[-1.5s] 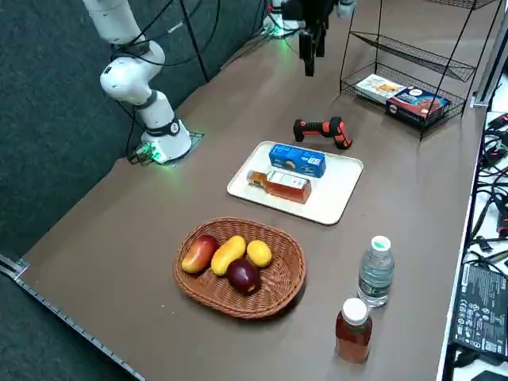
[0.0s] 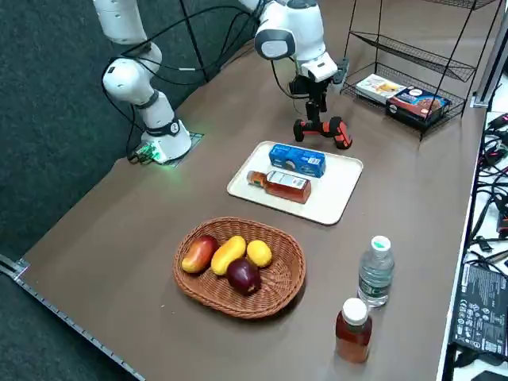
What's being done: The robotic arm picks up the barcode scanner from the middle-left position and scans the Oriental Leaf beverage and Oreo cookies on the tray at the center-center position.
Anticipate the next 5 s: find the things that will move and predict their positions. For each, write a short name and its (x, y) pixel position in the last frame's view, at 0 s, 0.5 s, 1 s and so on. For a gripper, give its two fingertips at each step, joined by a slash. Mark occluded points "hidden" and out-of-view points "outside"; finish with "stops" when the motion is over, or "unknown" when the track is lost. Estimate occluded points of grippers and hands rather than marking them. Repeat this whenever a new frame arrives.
red and black barcode scanner: (325, 131) (325, 131) (325, 131) (325, 131) (325, 131) (325, 131) (332, 123) (325, 119) (310, 119) (303, 126) (298, 134)
gripper: (318, 129)/(324, 111) (317, 129)/(324, 113) (316, 133)/(323, 116) (315, 135)/(322, 118) (314, 137)/(321, 120) (315, 138)/(320, 127) (321, 134)/(324, 126) (319, 117)/(324, 109) (298, 122)/(303, 114) (291, 135)/(296, 127) (287, 139)/(293, 131)

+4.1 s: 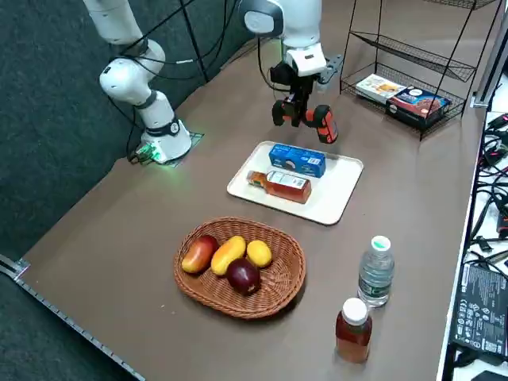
red and black barcode scanner: (307, 119) (302, 127) (297, 134) (297, 134) (294, 134) (291, 135) (287, 135) (284, 142) (280, 150) (282, 150) (289, 143)
gripper: (296, 125)/(302, 117) (290, 136)/(295, 128) (287, 139)/(293, 131) (285, 140)/(291, 132) (286, 138)/(292, 130) (285, 137)/(291, 129) (278, 140)/(283, 131) (270, 149)/(276, 140) (269, 157)/(274, 148) (266, 161)/(273, 152) (268, 163)/(274, 154)

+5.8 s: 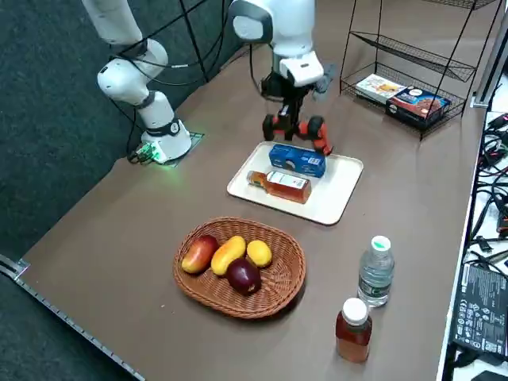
red and black barcode scanner: (299, 132) (317, 106) (323, 110) (325, 117) (325, 125) stops
gripper: (290, 137)/(294, 128) (307, 113)/(310, 105) (316, 114)/(319, 107) (318, 122)/(322, 115) (317, 130)/(321, 123) (316, 132)/(321, 122) (325, 116)/(335, 99) (309, 71)/(318, 52) (303, 46)/(310, 27) (280, 41)/(291, 25) (261, 43)/(274, 27)

